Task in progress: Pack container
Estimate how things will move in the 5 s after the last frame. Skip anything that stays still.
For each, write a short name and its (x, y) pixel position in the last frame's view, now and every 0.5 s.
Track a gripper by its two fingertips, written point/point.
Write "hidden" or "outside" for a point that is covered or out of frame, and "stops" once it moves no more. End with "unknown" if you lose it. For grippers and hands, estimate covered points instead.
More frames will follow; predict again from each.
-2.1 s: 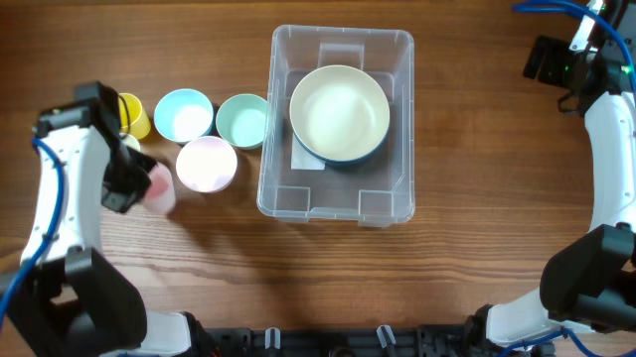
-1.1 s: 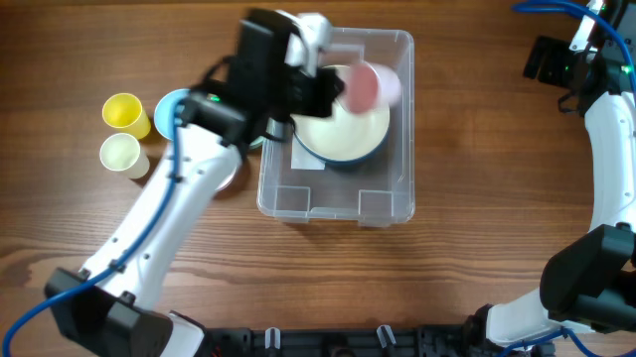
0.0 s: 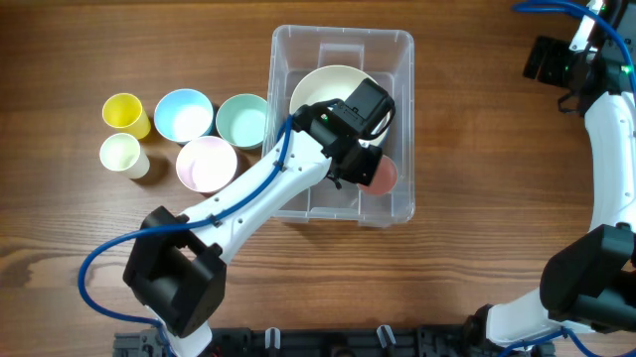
cream cup: (125, 156) (125, 156) (125, 156) (125, 156) (125, 156) (125, 156) (125, 156) (125, 156) (126, 156) (135, 156) (141, 138)
robot's left gripper: (357, 167)/(358, 168) (357, 167)/(357, 167) (356, 159)/(373, 165) (316, 104)/(339, 109) (77, 123)/(103, 102) (14, 161)/(32, 132) (49, 194)/(68, 164) (91, 183)/(106, 159) (96, 175)/(112, 153) (125, 167)/(125, 167) (124, 186)/(124, 186)

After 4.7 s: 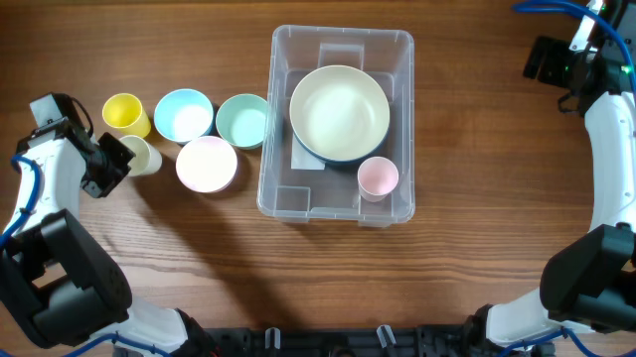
cream cup: (138, 156) (142, 126) (293, 103) (358, 111) (366, 141) (375, 172) stops
robot's left gripper: (125, 174)/(125, 174) (128, 141)/(129, 141) (274, 72)/(274, 72) (375, 141)/(375, 141) (363, 150)/(363, 150) (356, 150)/(363, 153) (319, 118)/(344, 127) (120, 112)/(147, 94) (50, 154)/(71, 124) (93, 131)/(111, 108) (108, 124)/(126, 104)

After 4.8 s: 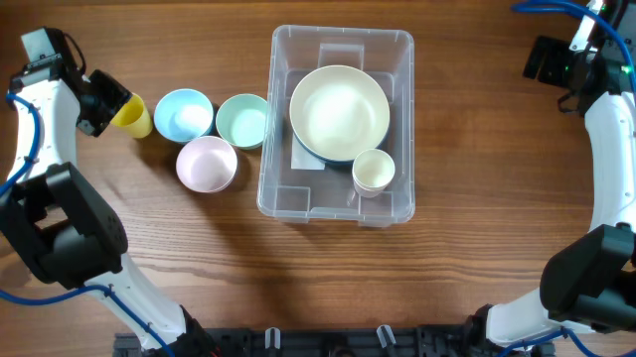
yellow cup: (130, 115) (131, 117) (132, 118) (212, 131) (291, 144) (371, 158) (373, 165) stops
robot's left gripper: (108, 120)/(127, 99) (108, 128)/(126, 109) (122, 133)/(122, 133) (151, 66)/(151, 66) (335, 118)/(335, 118) (354, 146)/(354, 146) (345, 139)/(374, 156) (263, 116)/(302, 113) (153, 154)/(181, 136) (168, 180)/(198, 163) (187, 191)/(195, 186)

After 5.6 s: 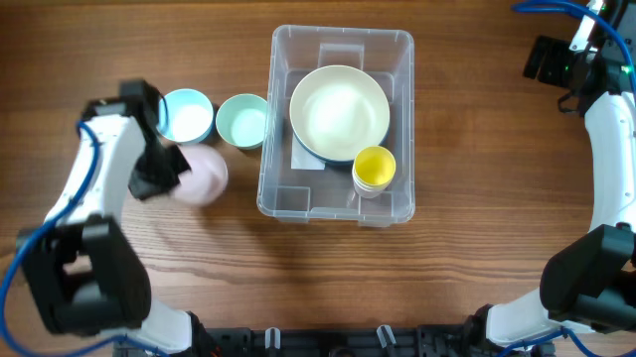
small pink bowl: (197, 176) (253, 111) (316, 152) (317, 169) (318, 182) (318, 182) (318, 182) (320, 183) stops
robot's left gripper: (168, 189)/(169, 189) (233, 123)/(234, 123) (286, 155)/(287, 155) (261, 143)/(292, 141) (220, 117)/(237, 112) (280, 115)/(280, 115) (312, 127)/(312, 127) (311, 161)/(311, 161) (321, 136)/(321, 136) (319, 155)/(319, 155) (308, 146)/(319, 149)

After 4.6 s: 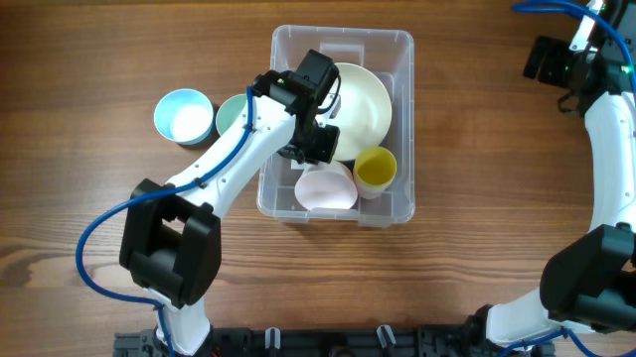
small pink bowl: (326, 186) (324, 184) (323, 183) (323, 183) (323, 183) (323, 182) (322, 178) (317, 179) (309, 189) (304, 191) (304, 191)
robot's left gripper: (319, 157)/(319, 157) (308, 144)/(321, 147) (293, 124)/(306, 128) (288, 138)/(303, 153) (305, 145)/(321, 176) (314, 151)/(323, 174) (311, 154)/(312, 155) (306, 154)/(306, 154) (300, 151)/(313, 181) (305, 139)/(317, 160) (313, 151)/(313, 151)

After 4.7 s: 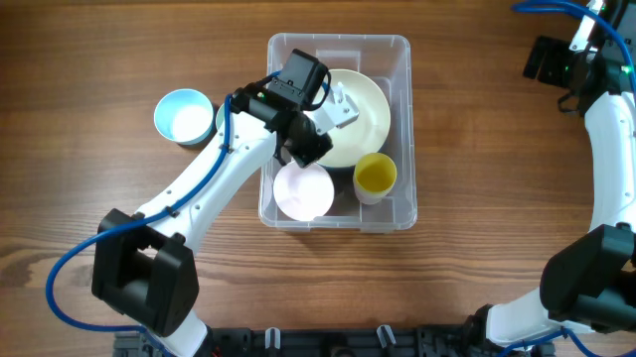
pink cup: (374, 184) (374, 184) (374, 184) (374, 184) (368, 196) (365, 201) stops
cream cup: (375, 178) (375, 178) (375, 178) (375, 178) (369, 190) (366, 196) stops
yellow cup: (376, 176) (376, 176) (376, 176) (376, 176) (370, 187) (367, 192) stops
small pink bowl: (304, 191) (304, 191) (304, 191) (304, 191) (297, 203) (295, 208) stops
clear plastic container: (339, 133) (339, 133) (339, 133) (339, 133) (333, 143) (330, 149) stops
large cream bowl: (340, 118) (340, 118) (340, 118) (340, 118) (334, 129) (331, 134) stops
robot's left gripper: (316, 139)/(319, 143) (309, 164)/(309, 164) (316, 155)/(316, 155) (321, 152)/(321, 152) (313, 175)/(313, 175) (313, 164)/(313, 164) (306, 116)/(315, 120) (168, 86)/(197, 76) (169, 121)/(189, 105) (166, 137)/(184, 115) (169, 148)/(187, 124)

